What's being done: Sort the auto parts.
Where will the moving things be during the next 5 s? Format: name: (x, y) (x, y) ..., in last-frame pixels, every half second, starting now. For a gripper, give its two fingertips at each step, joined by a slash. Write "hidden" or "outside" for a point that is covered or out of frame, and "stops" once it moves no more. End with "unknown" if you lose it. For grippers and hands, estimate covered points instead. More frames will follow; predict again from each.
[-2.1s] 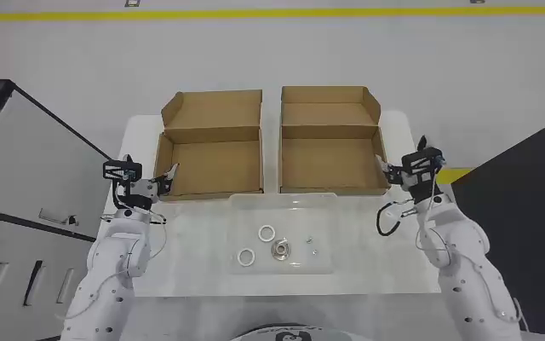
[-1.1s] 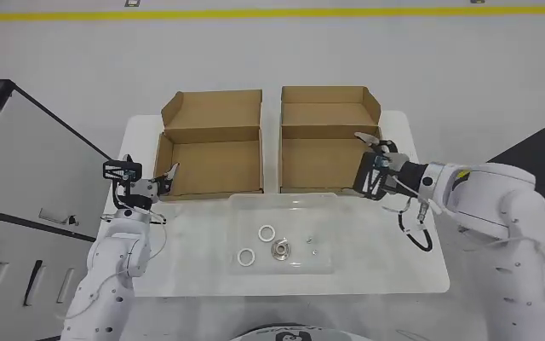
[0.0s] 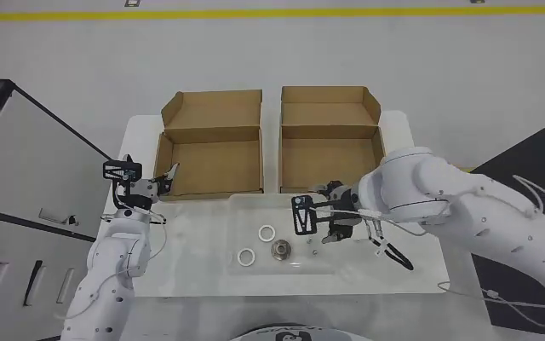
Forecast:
silver hex bolt: (309, 240) (309, 240) (309, 240) (309, 240) (309, 240) (309, 240) (308, 241) (304, 234) (307, 223) (318, 212) (324, 203)
robot's right gripper: (327, 247)/(316, 186) (323, 251)/(314, 193) (314, 254)/(309, 199) (314, 261)/(309, 207) (311, 251)/(309, 224) (311, 253)/(310, 227) (308, 251)/(308, 227) (305, 233)/(305, 233) (305, 220)/(305, 219) (321, 207)/(322, 206) (327, 198)/(327, 197)

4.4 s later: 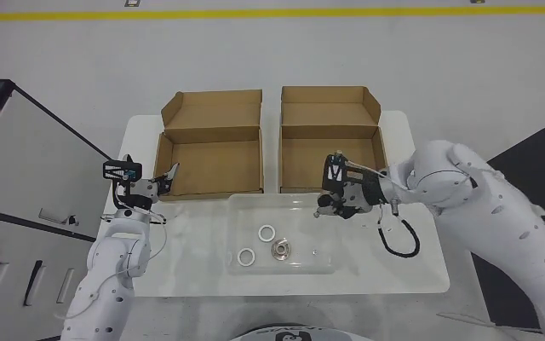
silver hex bolt: (317, 214) (324, 205) (322, 199) (323, 190) (328, 181) (329, 177) (329, 177) (329, 177) (329, 177) (331, 178) (342, 180)
robot's right gripper: (318, 209)/(318, 209) (327, 198)/(327, 197) (328, 190)/(327, 190) (328, 180)/(327, 179) (334, 166)/(333, 165) (334, 166)/(332, 165) (334, 166)/(332, 165) (334, 166)/(332, 165) (334, 166)/(332, 165) (334, 166)/(332, 165) (328, 170)/(327, 169)

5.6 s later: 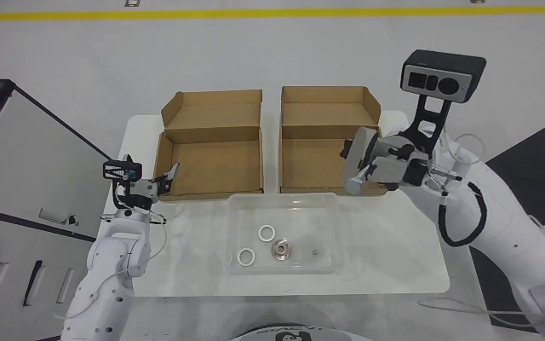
silver hex bolt: (356, 182) (337, 182) (355, 174) (400, 165) (405, 169) (410, 173) (382, 142) (347, 103) (338, 104) (330, 105) (335, 118)
robot's right gripper: (359, 169)/(357, 169) (331, 173)/(330, 172) (346, 165)/(345, 165) (428, 143)/(425, 143) (408, 160)/(406, 159) (407, 160)/(405, 159) (346, 129)/(345, 129) (352, 98)/(352, 97) (352, 80)/(353, 80) (330, 100)/(331, 100) (330, 117)/(330, 117)

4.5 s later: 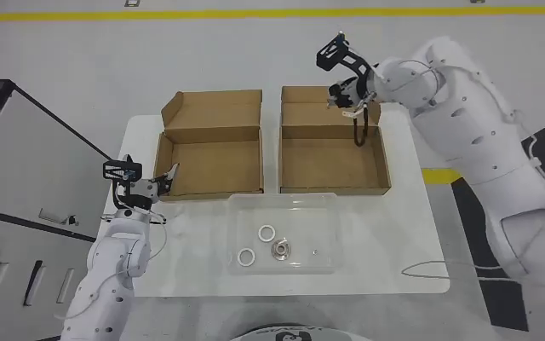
silver hex bolt: (330, 105) (335, 118) (341, 132) (342, 139) (343, 148) (345, 155) (347, 159) (348, 160) (348, 161) hidden hidden
robot's right gripper: (330, 100)/(331, 100) (330, 117)/(330, 117) (343, 130)/(343, 130) (344, 133)/(345, 133) (344, 143)/(345, 143) (350, 153)/(350, 153) (349, 156)/(350, 156) (341, 162)/(356, 157) (334, 155)/(370, 137) (330, 166)/(353, 122) (328, 194)/(329, 137)

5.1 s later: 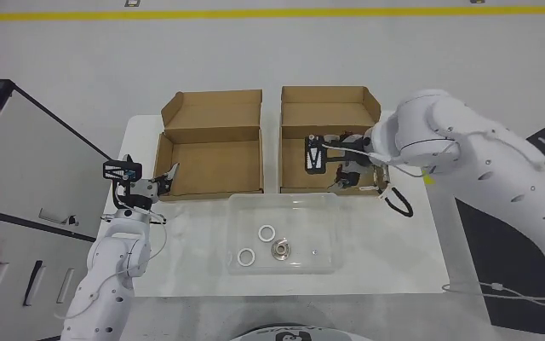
robot's right gripper: (331, 197)/(328, 139) (336, 204)/(326, 146) (331, 222)/(314, 163) (320, 255)/(301, 196) (314, 263)/(304, 216) (315, 259)/(311, 231) (315, 262)/(313, 237) (317, 263)/(315, 239) stops

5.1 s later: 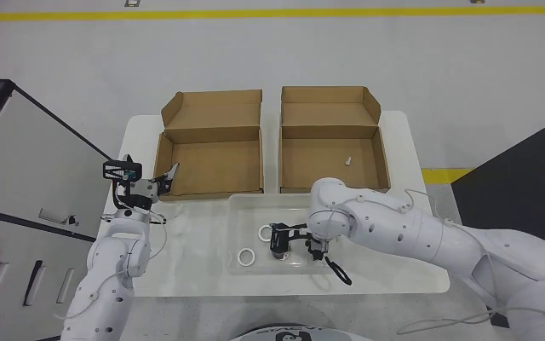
small silver nut: hidden hidden (310, 248) (306, 242) (299, 231) (284, 219) (276, 209) (286, 196) (296, 182) (305, 177) (313, 174)
robot's right gripper: (316, 261)/(316, 243) (317, 249)/(317, 249) (312, 249)/(312, 248) (309, 239)/(309, 239) (305, 228)/(305, 228) (286, 219)/(286, 218) (270, 206)/(270, 205) (277, 190)/(277, 189) (297, 179)/(297, 178) (310, 170)/(310, 168) (325, 167)/(324, 165)

